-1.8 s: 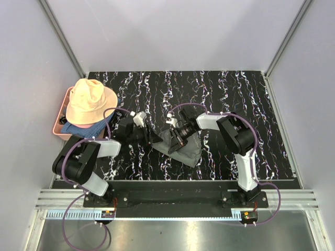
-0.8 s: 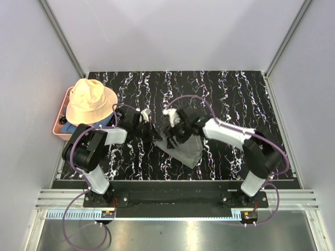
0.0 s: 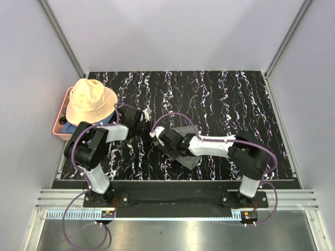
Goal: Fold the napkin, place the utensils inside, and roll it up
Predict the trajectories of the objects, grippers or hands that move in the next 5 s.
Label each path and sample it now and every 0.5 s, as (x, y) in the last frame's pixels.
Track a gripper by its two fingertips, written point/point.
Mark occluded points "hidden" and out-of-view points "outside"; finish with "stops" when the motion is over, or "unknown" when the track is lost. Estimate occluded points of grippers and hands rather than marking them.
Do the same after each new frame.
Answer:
robot's left gripper: (162, 139)/(162, 139) (150, 130)/(158, 127) (151, 137)/(159, 134) (160, 138)/(166, 136) (164, 139)/(164, 139) (163, 140)/(163, 140) (163, 140)/(163, 140) (162, 140)/(162, 140) (151, 133)/(157, 130) (154, 136)/(160, 134) (164, 140)/(165, 140)
robot's right gripper: (170, 154)/(173, 150) (169, 155)/(171, 153) (170, 154)/(172, 154) (173, 153)/(174, 153) (172, 147)/(176, 148) (163, 150)/(171, 141) (168, 154)/(172, 147) (168, 155)/(172, 151) (168, 156)/(169, 154) (171, 155)/(172, 155) (173, 154)/(174, 154)

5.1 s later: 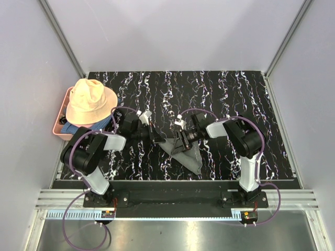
grey cloth napkin: (185, 152) (186, 151) (186, 152) (185, 152) (184, 153) (182, 155) (182, 154) (183, 153) (182, 152) (181, 151) (178, 150)
robot's left gripper: (165, 140)/(165, 140) (166, 140)/(166, 140) (167, 140)/(167, 140) (167, 140)/(167, 140) (161, 135)/(167, 133) (153, 139)/(160, 136) (159, 141)/(165, 140) (165, 143)/(165, 143) (165, 141)/(165, 141) (164, 140)/(164, 140) (156, 135)/(161, 132)
robot's right gripper: (172, 154)/(174, 154) (173, 140)/(181, 136) (168, 155)/(176, 146) (170, 155)/(177, 148) (172, 150)/(175, 147) (168, 155)/(170, 153) (170, 151)/(171, 151) (170, 147)/(173, 147) (164, 145)/(172, 138) (169, 155)/(176, 147) (170, 150)/(173, 147)

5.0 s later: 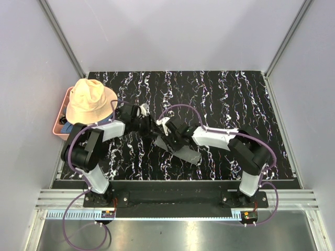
robot's right gripper: (170, 151)/(174, 147) (170, 151)/(172, 150) (171, 149)/(172, 149) (170, 143)/(174, 144) (167, 144)/(175, 137) (170, 150)/(176, 143) (173, 146)/(177, 142) (170, 147)/(172, 146) (171, 147)/(172, 147) (170, 139)/(177, 137) (168, 149)/(176, 139)

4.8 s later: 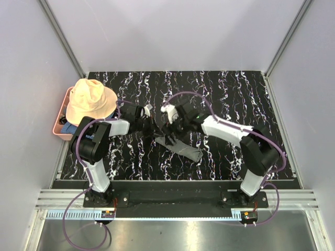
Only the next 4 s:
grey cloth napkin: (179, 147) (179, 148) (179, 147) (179, 146) (188, 136) (199, 125) (203, 120) stops
robot's left gripper: (164, 135)/(164, 135) (164, 135)/(164, 135) (164, 132)/(164, 132) (156, 127)/(164, 122) (143, 117)/(152, 110) (142, 118)/(151, 112) (137, 120)/(148, 113) (122, 115)/(135, 112) (116, 120)/(131, 120)
robot's right gripper: (167, 143)/(175, 135) (170, 150)/(177, 139) (172, 152)/(180, 142) (174, 147)/(180, 142) (182, 137)/(189, 134) (198, 120)/(205, 120) (195, 121)/(209, 120) (196, 105)/(211, 104) (203, 119)/(217, 116)

